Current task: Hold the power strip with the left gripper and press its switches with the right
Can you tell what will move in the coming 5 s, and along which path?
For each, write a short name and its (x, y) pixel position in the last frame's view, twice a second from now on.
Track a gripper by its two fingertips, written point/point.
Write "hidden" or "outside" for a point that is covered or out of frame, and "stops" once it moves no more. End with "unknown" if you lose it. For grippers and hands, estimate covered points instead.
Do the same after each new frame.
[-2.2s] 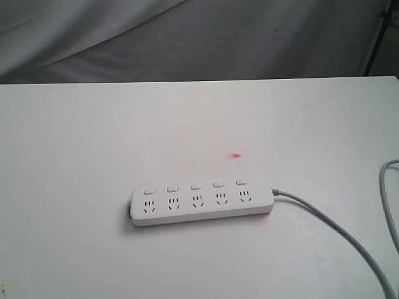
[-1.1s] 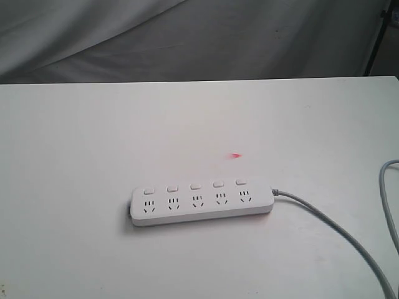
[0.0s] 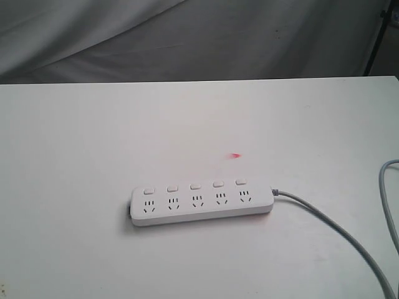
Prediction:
left gripper: outside outside outside outside outside outside (40, 112)/(21, 74) (55, 148)/(55, 110) (71, 175)/(79, 132) (99, 195)/(109, 147) (118, 204)/(125, 156)

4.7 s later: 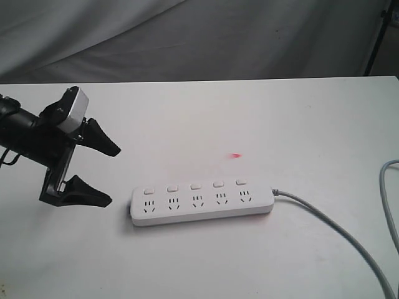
left gripper: (110, 201)/(119, 152) (124, 205)/(129, 159) (137, 210)/(140, 165) (146, 217)/(149, 172) (147, 227)/(150, 182) (147, 219)/(147, 184) stops

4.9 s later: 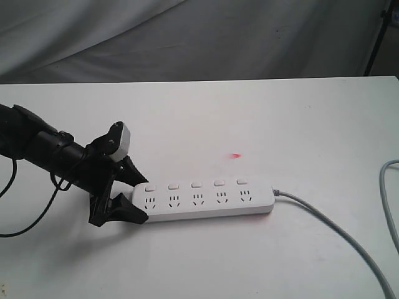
right gripper: outside outside outside outside outside (304, 17)/(299, 12) (207, 99)/(203, 94) (164, 131)/(160, 126) (163, 118)/(158, 114) (162, 115)/(158, 111) (160, 123)/(156, 119)

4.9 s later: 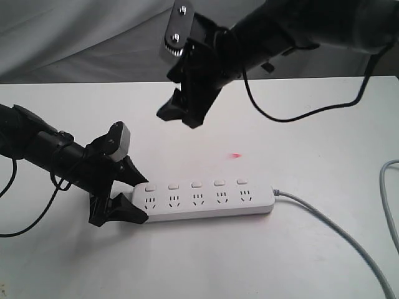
right gripper: (161, 118)/(158, 115) (153, 140)/(149, 137) (145, 163)/(141, 159) (145, 172)/(142, 169) (146, 182)/(142, 179) (147, 188)/(143, 184) (148, 185)/(144, 182) (152, 180)/(148, 178) (162, 184)/(159, 181) (170, 186)/(166, 183) (168, 185)/(164, 183)

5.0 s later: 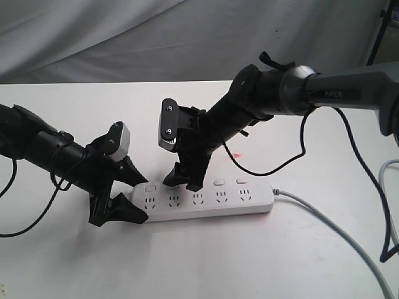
right gripper: (168, 185)/(164, 183) (175, 178)/(171, 176) (181, 172)/(178, 169) (187, 176)/(183, 173) (192, 183)/(188, 180) (192, 185)/(188, 182) (190, 186)/(186, 183) (191, 186)/(187, 183) (190, 178)/(187, 175) (203, 171)/(199, 168) (214, 175)/(211, 172)

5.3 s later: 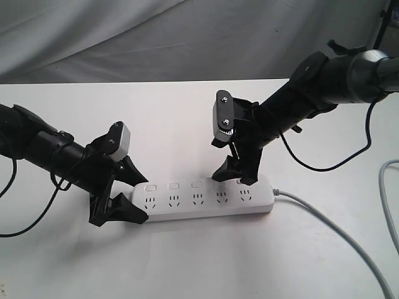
right gripper: (216, 181)/(213, 178) (216, 182)/(212, 179) (216, 181)/(213, 178) (217, 181)/(213, 178) (218, 180)/(214, 177) (239, 174)/(236, 171) (237, 181)/(233, 178) (239, 182)/(235, 179) (239, 180)/(235, 177) (240, 180)/(237, 177) (232, 168)/(229, 164)

